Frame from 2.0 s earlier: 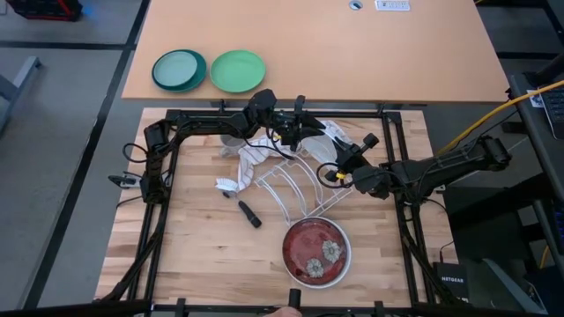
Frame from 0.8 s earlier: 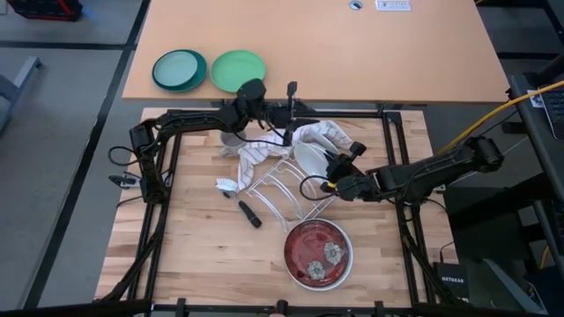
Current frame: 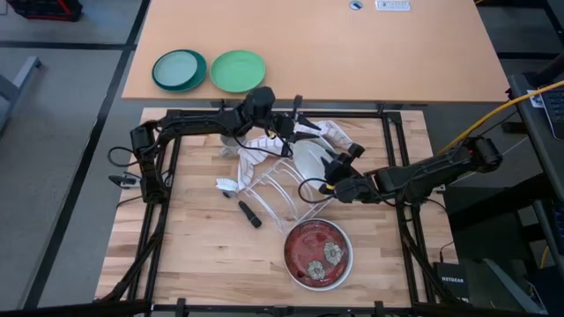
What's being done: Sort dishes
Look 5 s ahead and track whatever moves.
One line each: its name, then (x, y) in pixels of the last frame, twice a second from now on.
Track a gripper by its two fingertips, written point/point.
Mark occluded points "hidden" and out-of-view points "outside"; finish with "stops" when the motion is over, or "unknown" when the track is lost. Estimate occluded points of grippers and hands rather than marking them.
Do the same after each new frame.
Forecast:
robot's left gripper: (321, 131)/(320, 136) (318, 127)/(316, 133) (305, 143)/(303, 149) (295, 205)/(291, 210) (288, 248)/(283, 252) (289, 254)/(285, 258) (288, 255)/(283, 258) (290, 252)/(286, 255) (289, 256)/(289, 257) (288, 264)/(288, 264) (291, 267)/(291, 267)
robot's right gripper: (322, 156)/(327, 150) (326, 152)/(332, 144) (327, 160)/(331, 151) (327, 210)/(324, 200) (323, 223)/(319, 213) (327, 242)/(322, 233) (329, 247)/(324, 237) (329, 246)/(324, 237) (329, 246)/(324, 237) (330, 248)/(325, 239) (335, 247)/(331, 238)

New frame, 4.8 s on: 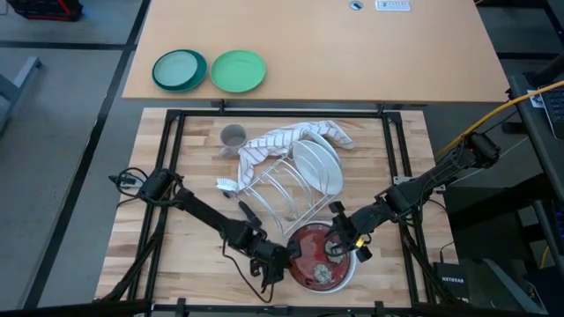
red floral plate: (319, 257) (320, 258) (320, 258) (320, 259) (320, 258) (320, 258) (327, 250) (330, 237) (320, 216) (299, 203) (289, 196)
robot's left gripper: (290, 266)/(290, 266) (292, 268)/(292, 268) (294, 265)/(294, 265) (297, 264)/(297, 264) (299, 259)/(297, 260) (299, 262)/(298, 262) (307, 260)/(307, 260) (318, 256)/(318, 256) (317, 243)/(317, 243) (294, 230)/(294, 230) (289, 225)/(289, 225)
robot's right gripper: (330, 248)/(326, 239) (340, 243)/(337, 234) (338, 247)/(335, 238) (333, 251)/(331, 242) (332, 252)/(330, 243) (329, 250)/(327, 242) (331, 245)/(327, 236) (351, 233)/(345, 223) (365, 211)/(360, 200) (363, 212)/(359, 201) (345, 196)/(344, 186)

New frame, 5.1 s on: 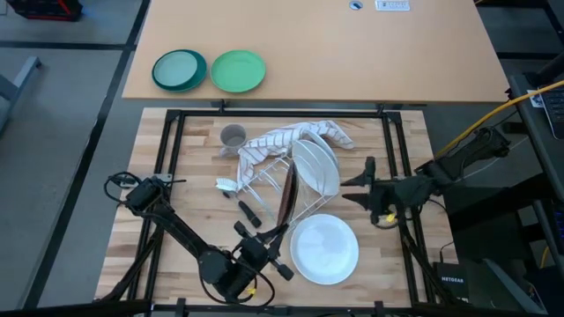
red floral plate: (287, 195) (290, 191) (285, 183) (288, 177) (300, 155) (315, 123) (319, 114) (320, 107) (320, 98) (315, 93) (314, 93)
robot's left gripper: (287, 223)/(287, 223) (288, 218)/(288, 218) (284, 212)/(284, 212) (287, 204)/(287, 204) (301, 178)/(301, 178) (310, 135)/(310, 135) (312, 124)/(312, 124) (310, 116)/(310, 116) (311, 110)/(311, 110) stops
robot's right gripper: (342, 195)/(341, 186) (334, 200)/(332, 192) (334, 200)/(332, 192) (330, 199)/(329, 190) (326, 182)/(329, 172) (334, 164)/(340, 155) (341, 154)/(348, 145) (341, 153)/(348, 145) (340, 149)/(346, 141) (337, 144)/(342, 137) (339, 142)/(343, 136)

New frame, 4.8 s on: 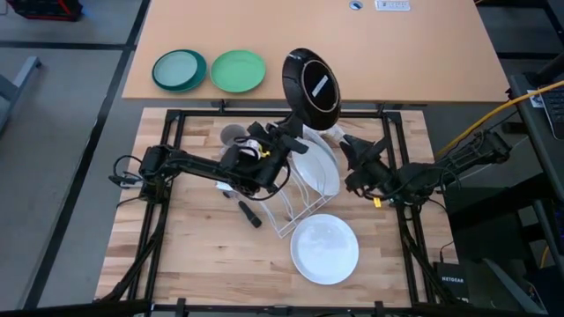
red floral plate: (311, 90) (318, 99) (319, 101) (319, 101) (315, 107) (313, 116) (310, 124) (317, 116) (322, 108) (304, 125) (283, 155)
robot's left gripper: (303, 104)/(303, 104) (309, 116)/(309, 116) (314, 120)/(314, 120) (315, 123)/(315, 123) (317, 130)/(317, 130) (319, 135)/(320, 136) (322, 153)/(325, 155) (325, 176)/(328, 180) (281, 179)/(281, 179) (254, 152)/(254, 152) (228, 138)/(228, 138)
robot's right gripper: (341, 142)/(344, 136) (337, 141)/(341, 135) (339, 135)/(344, 129) (335, 125)/(341, 119) (339, 121)/(341, 119) (341, 119)/(341, 119) (343, 117)/(343, 117) (349, 113)/(349, 113) (353, 112)/(353, 112) (334, 129)/(334, 129) (316, 162)/(316, 162)

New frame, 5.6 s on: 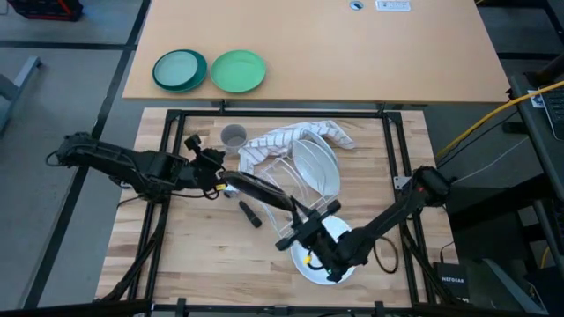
red floral plate: (257, 191) (251, 195) (248, 196) (250, 193) (249, 194) (247, 197) stops
robot's left gripper: (225, 152)/(225, 152) (225, 159)/(225, 159) (225, 161)/(225, 161) (225, 156)/(225, 156) (223, 150)/(223, 150) (223, 150)/(223, 150) (232, 160)/(232, 160) (225, 151)/(225, 151) (206, 141)/(206, 142) (199, 171)/(198, 183) (221, 175)/(218, 189)
robot's right gripper: (290, 196)/(290, 196) (279, 202)/(279, 202) (276, 195)/(276, 195) (276, 196)/(276, 196) (274, 201)/(274, 201) stops

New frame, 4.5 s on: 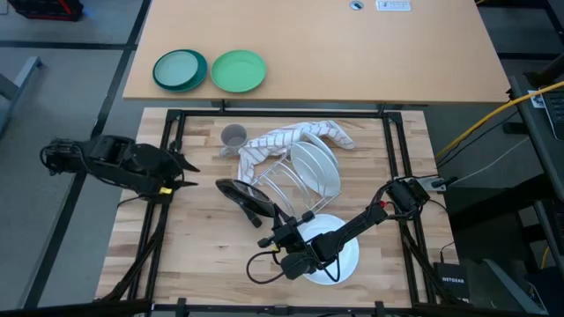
red floral plate: (247, 198) (247, 199) (248, 199) (249, 200) (250, 202) (253, 206) (258, 211) stops
robot's left gripper: (199, 171)/(198, 183) (221, 175)/(218, 189) (235, 182)/(234, 187) (235, 183)/(234, 184) (236, 183)/(236, 184) (242, 189)/(242, 190) (249, 194)/(248, 195) (251, 190)/(249, 195) (241, 186)/(238, 196) (221, 173)/(220, 183) (194, 168)/(193, 177)
robot's right gripper: (274, 203)/(274, 203) (274, 203)/(274, 203) (273, 203)/(273, 203) (270, 205)/(271, 205) (262, 213)/(271, 206) (270, 226)/(279, 217) (273, 231)/(281, 222) (272, 232)/(280, 222) (272, 232)/(280, 222) (279, 228)/(288, 218) (331, 197)/(341, 185)

